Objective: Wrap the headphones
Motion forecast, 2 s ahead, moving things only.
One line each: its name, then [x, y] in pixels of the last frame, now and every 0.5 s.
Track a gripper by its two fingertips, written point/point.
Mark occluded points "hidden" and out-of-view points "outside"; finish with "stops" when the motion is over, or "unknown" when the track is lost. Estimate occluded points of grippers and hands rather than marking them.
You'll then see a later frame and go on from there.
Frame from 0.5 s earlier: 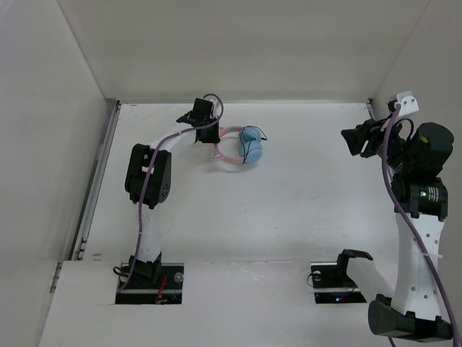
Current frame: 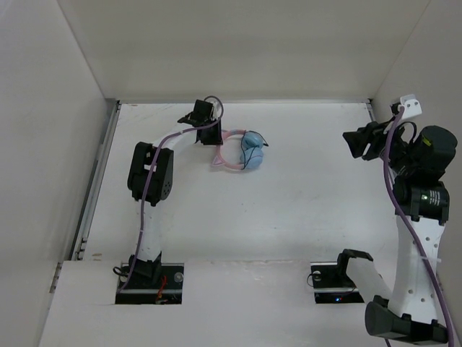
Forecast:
robot's left gripper: [217, 144]/[221, 144] [214, 142]/[224, 141] [161, 99]/[185, 104] [104, 172]/[133, 165] [95, 174]/[124, 165]
robot's right gripper: [345, 132]/[358, 128] [343, 138]/[356, 134] [346, 168]/[359, 166] [369, 177]/[385, 180] [366, 180]/[393, 187]

